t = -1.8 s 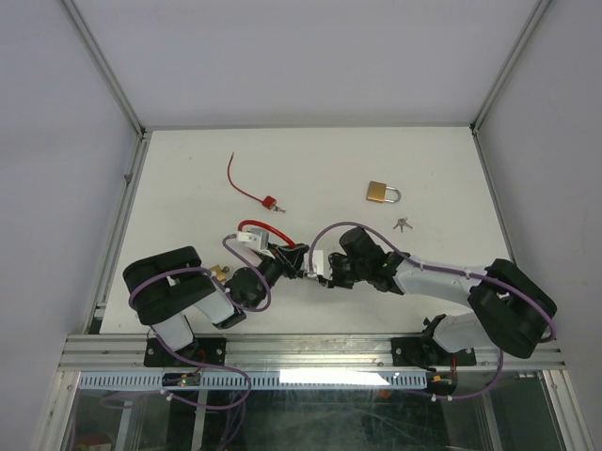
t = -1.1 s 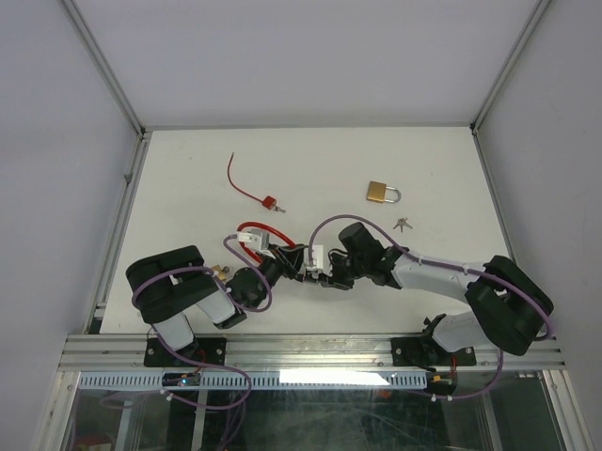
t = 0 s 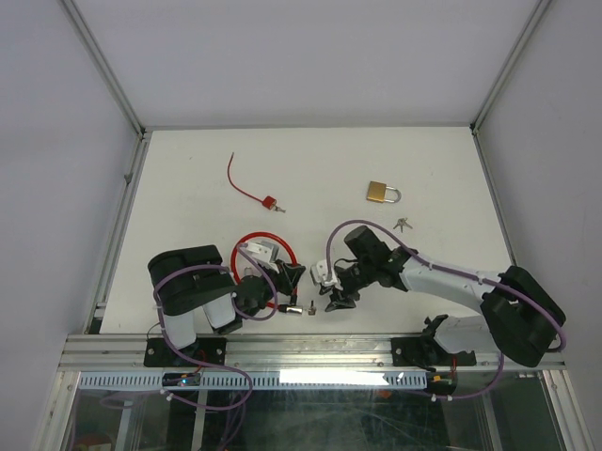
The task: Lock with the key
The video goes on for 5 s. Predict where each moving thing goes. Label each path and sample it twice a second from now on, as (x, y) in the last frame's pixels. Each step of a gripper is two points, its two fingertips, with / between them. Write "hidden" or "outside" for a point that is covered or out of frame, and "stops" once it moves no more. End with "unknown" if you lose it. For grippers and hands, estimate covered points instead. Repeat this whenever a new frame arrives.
thick red cable lock with keys: (267, 273) (267, 273) (266, 272) (266, 270) (273, 256) (286, 236) (289, 237) (288, 240) (290, 250) (293, 251) (295, 250)
robot's left gripper: (301, 265)/(304, 266) (301, 266)/(304, 268) (301, 266)/(304, 267) (301, 265)/(304, 266) (307, 248)/(310, 249) (323, 228)/(326, 229) (326, 229)/(328, 231) (324, 232)/(327, 234) (323, 242)/(326, 243) (326, 254)/(328, 256) (326, 252)/(328, 254)
robot's right gripper: (324, 309)/(319, 295) (309, 318)/(304, 305) (302, 311)/(301, 307) (304, 306)/(304, 306) (314, 289)/(314, 289) (327, 267)/(327, 267) (331, 261)/(331, 261) (330, 261)/(330, 261) (332, 273)/(331, 270) (335, 271)/(334, 267) (334, 242)/(335, 233)

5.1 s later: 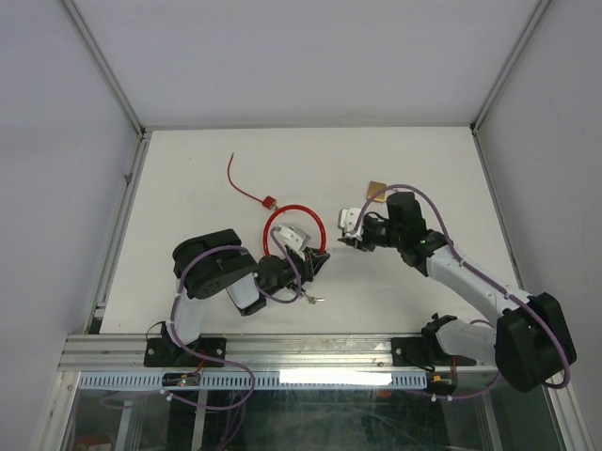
thick red cable lock with keys: (295, 250) (295, 249) (297, 249) (299, 250) (299, 246) (299, 245) (299, 245) (299, 245) (299, 245) (304, 245) (307, 239)
robot's left gripper: (326, 252)/(329, 254) (328, 250)/(330, 251) (330, 252)/(332, 254) (331, 254)/(333, 256) (332, 248)/(336, 253) (320, 249)/(331, 260) (303, 249)/(313, 255) (280, 265)/(292, 263) (287, 270)/(299, 266) (295, 271)/(305, 272) (301, 263)/(307, 265)
robot's right gripper: (337, 239)/(338, 230) (329, 266)/(328, 249) (326, 233)/(334, 220) (320, 232)/(321, 231) (319, 226)/(320, 225) (319, 224)/(320, 223) (318, 224)/(319, 223) (319, 225)/(320, 224) (318, 226)/(319, 225) (321, 226)/(322, 225) (324, 220)/(324, 219)

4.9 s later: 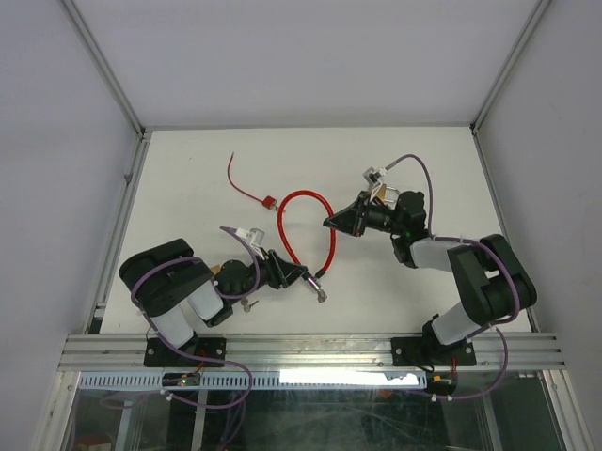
thick red cable lock with keys: (307, 241) (312, 229) (314, 224) (321, 217) (326, 211) (327, 204) (315, 217) (306, 234) (304, 241) (303, 237) (302, 232)
robot's left gripper: (299, 265)/(307, 267) (299, 252)/(305, 254) (300, 243)/(302, 244) (307, 237)/(308, 238) (313, 232)/(314, 234) (318, 224)/(319, 226) (317, 226)/(318, 227) (313, 244)/(315, 244) (311, 252)/(312, 251) (308, 249)/(310, 249) (305, 246)/(307, 245)
robot's right gripper: (323, 221)/(324, 221) (332, 213)/(333, 212) (334, 209)/(334, 208) (338, 205)/(338, 204) (341, 198)/(341, 198) (339, 195)/(339, 195) (315, 216)/(315, 216) (301, 236)/(302, 236) (295, 243)/(298, 243) (294, 247)/(300, 242) (298, 248)/(305, 240)

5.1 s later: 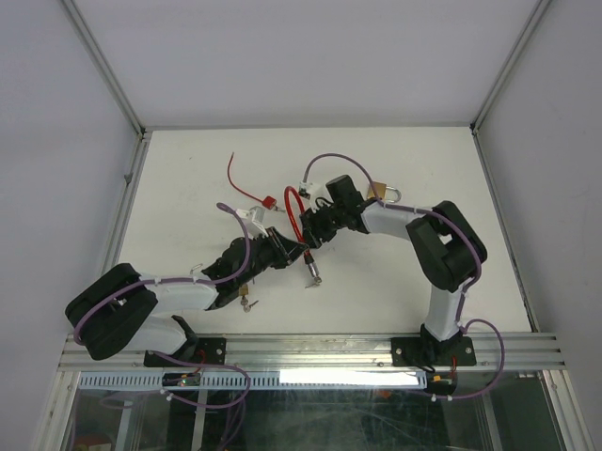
thick red cable lock with keys: (302, 231) (309, 233) (312, 234) (316, 234) (323, 236) (328, 239) (328, 235) (326, 224) stops
robot's left gripper: (305, 246)/(306, 245) (301, 249)/(303, 249) (302, 250)/(304, 250) (304, 250)/(306, 249) (305, 252)/(307, 251) (307, 251)/(309, 250) (311, 233)/(313, 232) (303, 224)/(306, 224) (305, 220)/(307, 221) (305, 219)/(307, 220) (293, 211)/(295, 211)
robot's right gripper: (300, 247)/(308, 238) (304, 242)/(313, 232) (310, 236)/(317, 224) (331, 269)/(325, 244) (324, 267)/(319, 256) (321, 266)/(320, 266) (315, 259)/(314, 258) (313, 249)/(313, 248) (315, 254)/(315, 253) (314, 255)/(314, 254) (340, 225)/(340, 224)

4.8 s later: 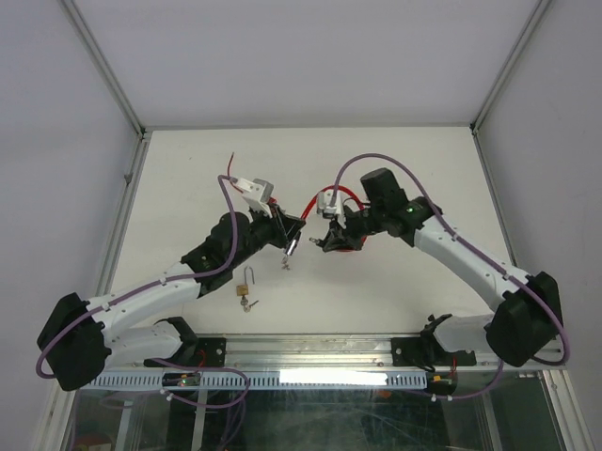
thick red cable lock with keys: (328, 221) (322, 217) (305, 221) (294, 200) (295, 186) (306, 187) (323, 191) (327, 172) (314, 189) (310, 188) (309, 191)
robot's left gripper: (301, 219)/(304, 220) (290, 210)/(292, 210) (272, 218)/(274, 218) (254, 196)/(256, 196) (266, 174)/(269, 174) (276, 172)/(278, 172) (247, 166)/(266, 180) (268, 152)/(292, 185) (273, 129)/(290, 154) (273, 133)/(284, 147) (277, 120)/(287, 131)
robot's right gripper: (323, 246)/(323, 245) (334, 250)/(334, 249) (328, 261)/(327, 257) (336, 223)/(332, 201) (319, 165)/(317, 129) (277, 168)/(276, 162) (298, 158)/(298, 155) (295, 146)/(294, 144) (280, 171)/(278, 169) (276, 176)/(275, 174) (275, 179)/(273, 178)

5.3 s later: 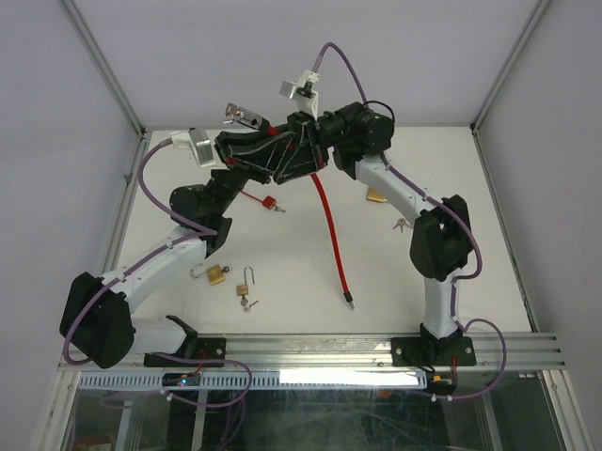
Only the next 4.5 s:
thick red cable lock with keys: (309, 192) (306, 193) (294, 183) (284, 170) (286, 172) (294, 194) (294, 196) (295, 201) (299, 211) (294, 196)
robot's left gripper: (288, 125)/(291, 129) (293, 121)/(295, 124) (284, 115)/(286, 117) (282, 87)/(285, 90) (301, 105)/(303, 108) (307, 117)/(309, 120) (310, 121)/(312, 124) (312, 123)/(314, 126) (309, 134)/(310, 137) (301, 149)/(302, 153)
robot's right gripper: (275, 180)/(273, 179) (277, 183)/(273, 180) (318, 158)/(309, 146) (332, 99)/(340, 74) (336, 251)/(322, 224) (329, 278)/(310, 263) (311, 278)/(297, 265) (292, 280)/(284, 274) (290, 277)/(289, 276) (300, 246)/(300, 245)

